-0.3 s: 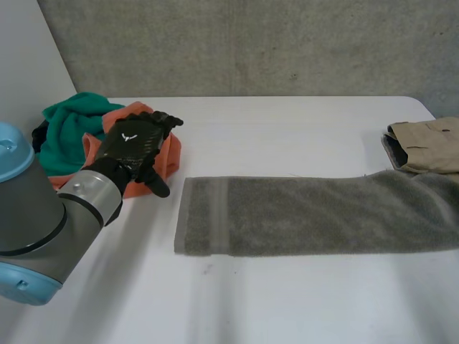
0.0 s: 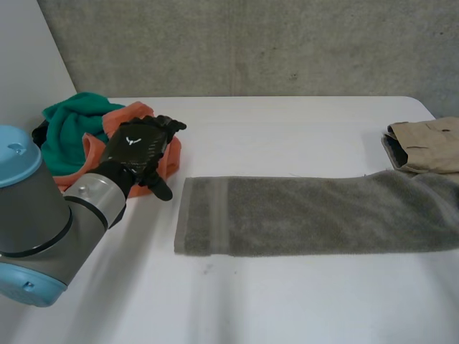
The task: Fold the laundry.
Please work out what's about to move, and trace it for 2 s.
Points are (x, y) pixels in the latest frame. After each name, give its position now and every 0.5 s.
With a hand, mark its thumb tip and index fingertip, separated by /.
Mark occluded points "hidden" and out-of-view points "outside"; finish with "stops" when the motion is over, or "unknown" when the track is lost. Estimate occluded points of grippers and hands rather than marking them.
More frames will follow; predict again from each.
gray towel: (328, 214) (295, 214) (261, 214) stops
left robot hand: (169, 197)/(185, 127) (148, 193)/(161, 121) (126, 188)/(136, 115) (195, 200)/(216, 128) (192, 218)/(210, 155)
right robot hand: outside outside (209, 192)/(210, 178) (295, 227)/(270, 167) (341, 234)/(330, 209)

